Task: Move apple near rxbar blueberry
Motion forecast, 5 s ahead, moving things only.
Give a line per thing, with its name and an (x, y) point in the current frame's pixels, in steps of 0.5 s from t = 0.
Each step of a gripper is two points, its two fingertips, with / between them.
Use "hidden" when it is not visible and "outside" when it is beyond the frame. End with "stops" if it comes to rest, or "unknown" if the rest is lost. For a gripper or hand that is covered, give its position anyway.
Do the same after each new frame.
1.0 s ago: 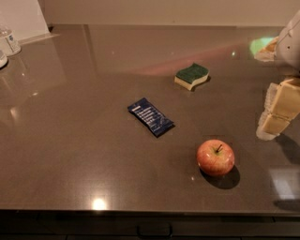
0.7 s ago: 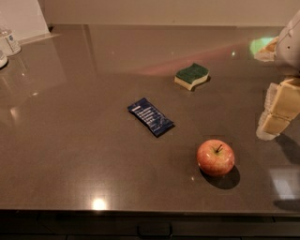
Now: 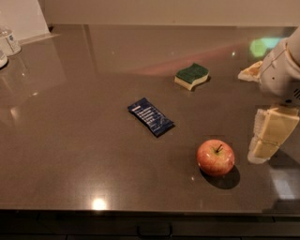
red apple: (216, 158) (216, 158) (216, 158) (216, 158) (217, 159) (216, 151) (210, 125) (202, 106) (193, 101) (187, 102) (184, 105)
robot gripper: (239, 76)/(255, 160) (221, 98)/(242, 182) (209, 114)/(233, 200) (205, 124)/(229, 203) (206, 135)/(224, 191) (206, 132)/(217, 172) (202, 107)/(207, 145) (197, 89)/(198, 125) (188, 85)/(189, 119) (183, 87)/(184, 119) (180, 90)/(182, 121)

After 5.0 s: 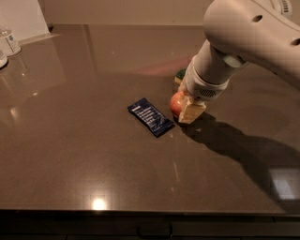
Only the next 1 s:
robot gripper: (180, 90)/(182, 121) (180, 86)/(183, 126) (181, 75)/(187, 138)

